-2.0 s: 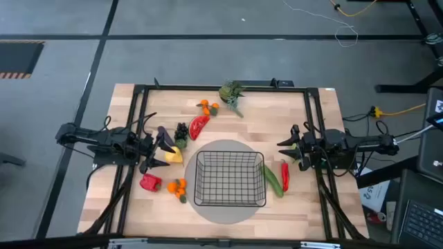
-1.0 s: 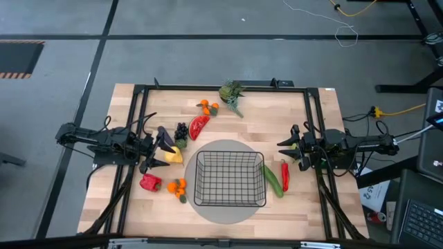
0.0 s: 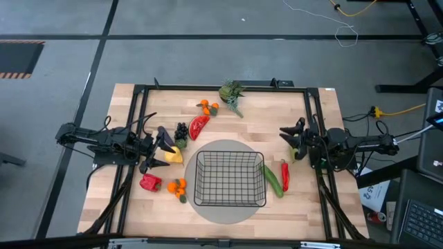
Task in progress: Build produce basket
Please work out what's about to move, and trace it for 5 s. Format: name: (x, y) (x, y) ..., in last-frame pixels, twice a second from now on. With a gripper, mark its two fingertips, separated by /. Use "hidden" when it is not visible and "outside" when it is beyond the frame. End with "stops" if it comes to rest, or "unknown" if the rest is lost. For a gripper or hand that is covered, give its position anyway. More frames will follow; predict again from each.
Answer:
robot's left gripper: (176, 154)/(170, 165) (176, 154)/(170, 165) (172, 129)/(169, 140) (169, 123)/(168, 133) (167, 115)/(168, 124) (169, 119)/(167, 126) (169, 114)/(167, 124) (190, 111)/(193, 121) (188, 105)/(196, 113) (168, 113)/(179, 116) (172, 130)/(183, 132)
robot's right gripper: (280, 133)/(280, 128) (284, 129)/(282, 128) (301, 114)/(298, 112) (302, 107)/(300, 106) (301, 114)/(297, 112) (301, 118)/(298, 115) (311, 113)/(308, 108) (291, 108)/(293, 105) (281, 115)/(284, 112) stops

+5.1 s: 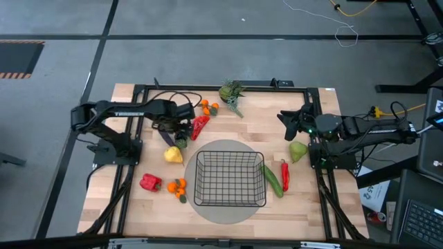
dark grape bunch: (181, 135) (182, 135) (182, 136) (182, 134) (189, 131) (206, 128) (220, 131) (218, 157) (217, 169) (220, 169) (221, 169)
robot's left gripper: (173, 131)/(184, 134) (178, 137)/(189, 139) (178, 137)/(189, 139) (180, 135)/(183, 136) (184, 124)/(186, 124) (200, 106)/(201, 107) (216, 133)/(217, 135) (215, 154)/(215, 157) (214, 166)/(214, 168) (218, 165)/(218, 168) (218, 167)/(218, 170)

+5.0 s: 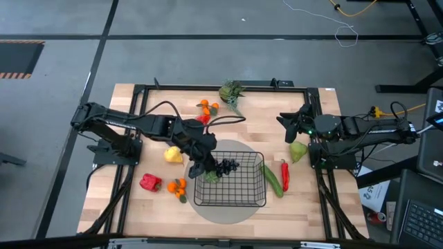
dark grape bunch: (221, 169) (215, 176) (213, 184) stops
robot's left gripper: (218, 167)/(218, 170) (216, 169)/(216, 175) (218, 167)/(218, 173) (221, 154)/(222, 159) (219, 113)/(223, 118) (208, 103)/(213, 106) (206, 104)/(211, 107) (206, 104)/(212, 107) (208, 101)/(213, 104) stops

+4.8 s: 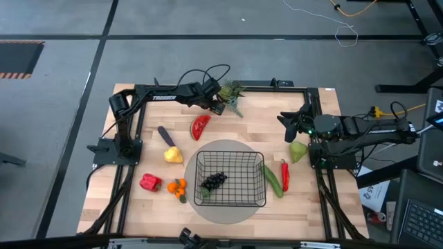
tangerine cluster with leaves: (213, 106) (213, 106) (213, 106) (214, 105) (215, 106) (218, 107) (224, 110) (229, 113) (239, 137) (234, 156) (233, 160)
robot's left gripper: (211, 103)/(217, 106) (210, 101)/(215, 104) (213, 107)/(218, 109) (213, 108)/(218, 110) (214, 109)/(219, 111) (217, 115)/(218, 115) (223, 114)/(223, 114) (230, 116)/(230, 116) (237, 136)/(237, 136) (231, 155)/(231, 155) (230, 160)/(230, 160)

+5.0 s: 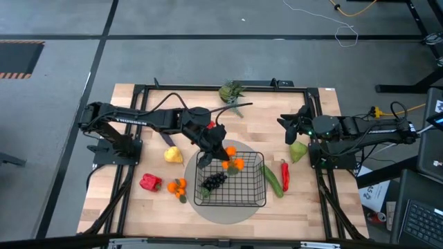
tangerine cluster with leaves: (233, 160) (233, 166) (233, 171) (233, 176) stops
robot's left gripper: (230, 160)/(230, 160) (229, 161)/(229, 161) (228, 163)/(228, 163) (229, 160)/(228, 163) (224, 163)/(223, 165) (190, 163)/(191, 165) (176, 155)/(178, 157) (168, 150)/(169, 151) (167, 148)/(169, 149) (169, 132)/(172, 134) (162, 133)/(170, 135)

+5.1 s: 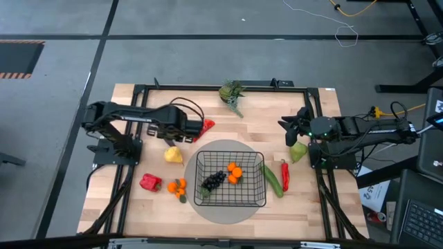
purple eggplant: (167, 137) hidden (167, 137) (169, 137) (173, 138) (174, 139) (172, 140) (171, 139) (187, 131) (214, 119) (232, 138)
yellow pear: (174, 155) (174, 155) (174, 155) (176, 153) (177, 152) (174, 155) (172, 162) (170, 172) (167, 163) (166, 157) (167, 163)
robot's left gripper: (163, 134)/(171, 136) (145, 146)/(153, 147) (158, 142)/(165, 141) (163, 141)/(170, 139) (164, 135)/(171, 132) (168, 134)/(174, 131) (163, 137)/(169, 135) (170, 133)/(173, 133) (186, 123)/(189, 124) (217, 115)/(219, 117) (233, 136)/(235, 142)

